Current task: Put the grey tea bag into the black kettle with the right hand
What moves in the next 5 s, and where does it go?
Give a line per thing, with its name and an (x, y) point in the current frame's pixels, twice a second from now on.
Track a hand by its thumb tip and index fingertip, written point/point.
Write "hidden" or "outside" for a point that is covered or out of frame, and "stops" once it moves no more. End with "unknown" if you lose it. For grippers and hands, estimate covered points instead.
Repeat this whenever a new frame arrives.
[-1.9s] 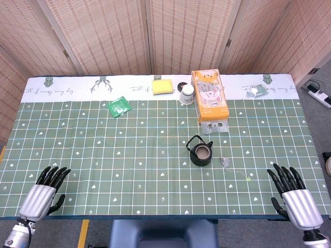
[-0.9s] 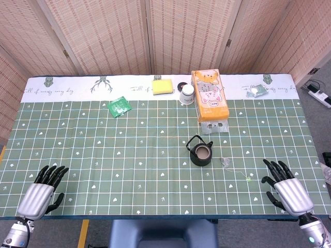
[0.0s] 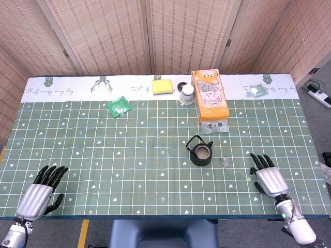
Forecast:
grey tea bag: (226, 162) (226, 162) (226, 162) (226, 162) (226, 162) (226, 162) (226, 162) (226, 162) (229, 170) (220, 162) (222, 172)
right robot hand: (255, 182)/(251, 175) (253, 182)/(250, 176) (252, 182)/(249, 177) (250, 182)/(248, 177) (248, 182)/(246, 178) (247, 182)/(246, 179) (246, 182)/(245, 179) (246, 177)/(246, 173) (244, 168)/(243, 164) (238, 160)/(238, 156) (234, 153)/(234, 149)

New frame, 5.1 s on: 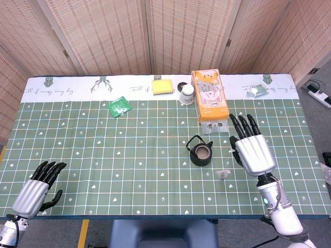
grey tea bag: (223, 174) (211, 157) (212, 162) (207, 157) (201, 150) stops
left robot hand: (61, 190)/(66, 164) (58, 188)/(63, 162) (55, 186)/(59, 160) (53, 185)/(56, 158) (52, 185)/(55, 158) (54, 185)/(57, 159) (55, 185)/(58, 160) (54, 185)/(57, 159) (54, 184)/(57, 158) (52, 183)/(54, 157) (50, 183)/(52, 157)
right robot hand: (233, 152)/(233, 148) (225, 147)/(225, 143) (217, 142)/(216, 138) (212, 140)/(210, 136) (212, 141)/(211, 137) (216, 148)/(215, 144) (224, 167)/(221, 164) (230, 175)/(221, 161) (228, 175)/(216, 150) (216, 177)/(205, 152) (210, 176)/(201, 153)

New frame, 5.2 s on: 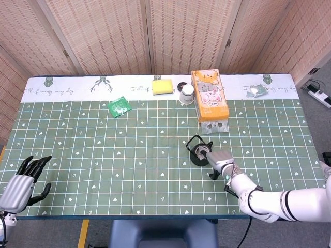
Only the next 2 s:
left robot hand: (50, 183)/(52, 157) (49, 182)/(51, 156) (48, 182)/(50, 156) (50, 183)/(52, 157) (54, 186)/(58, 160)
right robot hand: (210, 175)/(201, 152) (211, 175)/(203, 154) (211, 177)/(204, 157) (214, 173)/(206, 152) (242, 170)/(234, 143)

